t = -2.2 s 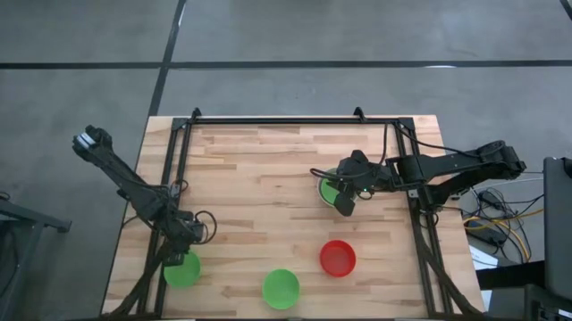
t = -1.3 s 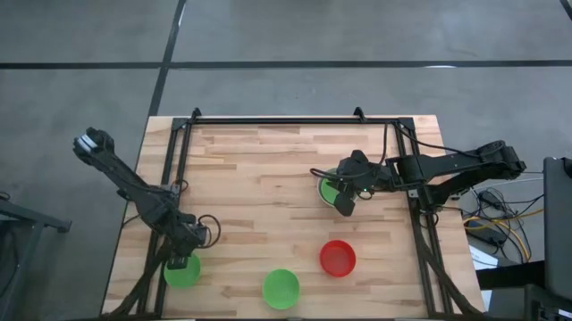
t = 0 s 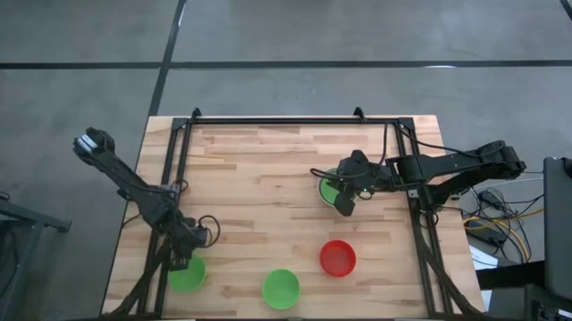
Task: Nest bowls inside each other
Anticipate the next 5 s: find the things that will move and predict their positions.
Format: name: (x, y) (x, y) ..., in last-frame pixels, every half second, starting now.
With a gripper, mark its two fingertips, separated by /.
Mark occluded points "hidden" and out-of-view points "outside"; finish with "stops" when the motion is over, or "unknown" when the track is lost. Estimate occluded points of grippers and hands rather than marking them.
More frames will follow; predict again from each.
green bowl: (186, 272) (187, 269) (191, 263) (202, 254) (216, 241) (228, 236) (243, 228) (258, 212) (273, 205) (275, 198) (273, 192)
robot's left gripper: (190, 259)/(190, 259) (190, 256)/(190, 257) (197, 244)/(197, 245) (207, 234)/(207, 234) (215, 223)/(216, 223) (228, 218)/(229, 218) (242, 210)/(242, 211) (252, 196)/(252, 196) (265, 191)/(266, 191) (267, 183)/(268, 183) (259, 179)/(259, 180)

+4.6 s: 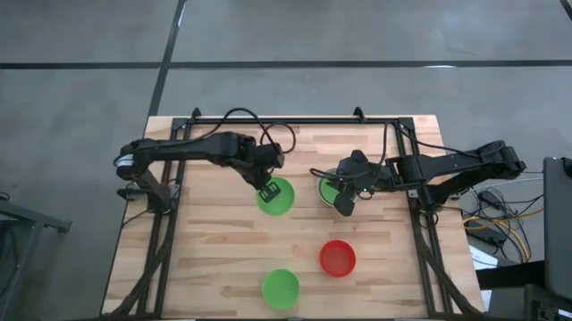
robot's right gripper: (326, 184)/(328, 181) (326, 184)/(328, 181) (326, 184)/(328, 181) (326, 184)/(328, 181) (326, 184)/(328, 181) (326, 184)/(328, 181) (326, 184)/(328, 181) (326, 184)/(328, 181) (326, 184)/(327, 181) (313, 193)/(315, 191) (302, 196)/(304, 194)

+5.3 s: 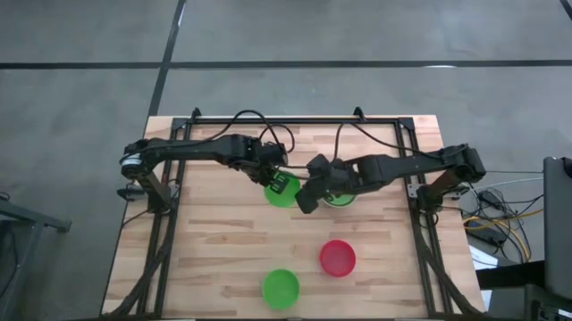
robot's right gripper: (303, 186)/(306, 184) (310, 175)/(313, 173) (307, 189)/(309, 187) (306, 189)/(309, 187) (303, 189)/(306, 187) (303, 188)/(306, 187) (306, 190)/(309, 189) (299, 190)/(302, 188) (304, 188)/(307, 186) stops

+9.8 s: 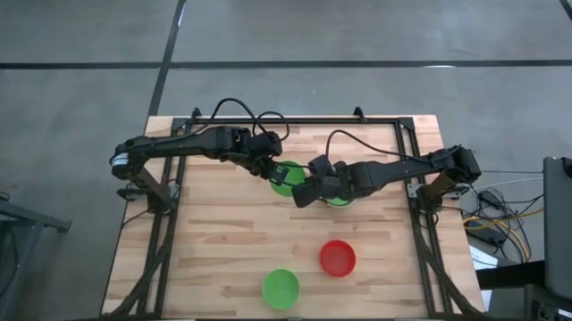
green bowl: (288, 178) (289, 178) (289, 178) (289, 178) (291, 178) (291, 175) (292, 177) (293, 176) (292, 178) (292, 178) (308, 174)
robot's left gripper: (272, 171)/(273, 172) (273, 171)/(274, 171) (273, 170)/(274, 171) (273, 170)/(274, 171) (275, 170)/(276, 171) (277, 166)/(278, 167) (277, 171)/(279, 174) (277, 171)/(280, 175) (278, 169)/(281, 173) (275, 166)/(278, 170) (267, 161)/(271, 165)
robot's right gripper: (305, 179)/(305, 179) (305, 179)/(305, 179) (305, 179)/(305, 179) (305, 179)/(305, 179) (306, 180)/(306, 180) (306, 180)/(306, 179) (308, 179)/(308, 179) (309, 179)/(309, 179) (310, 177)/(310, 177) (311, 176)/(311, 176) (328, 173)/(328, 173)

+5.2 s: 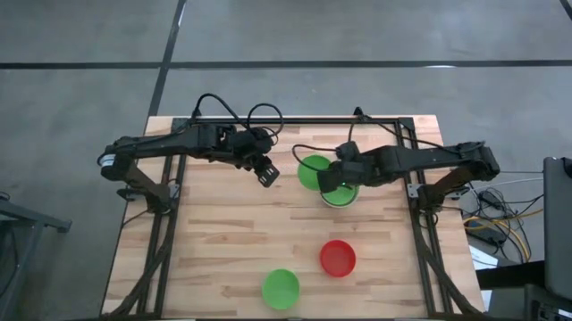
green bowl: (316, 172) (327, 175) (338, 186) stops
robot's left gripper: (267, 160)/(271, 164) (266, 158)/(270, 163) (264, 161)/(268, 165) (266, 161)/(269, 165) (266, 161)/(270, 165) (266, 161)/(270, 165) (266, 162)/(270, 167) (266, 163)/(270, 167) (267, 164)/(270, 168) (264, 165)/(267, 170) (263, 183)/(265, 188)
robot's right gripper: (334, 171)/(334, 171) (345, 172)/(345, 172) (347, 177)/(347, 177) (345, 176)/(345, 176) (343, 176)/(343, 176) (351, 178)/(351, 178) (355, 185)/(355, 185) (352, 187)/(352, 186) (350, 189)/(350, 189) (330, 190)/(330, 190) (325, 180)/(325, 180)

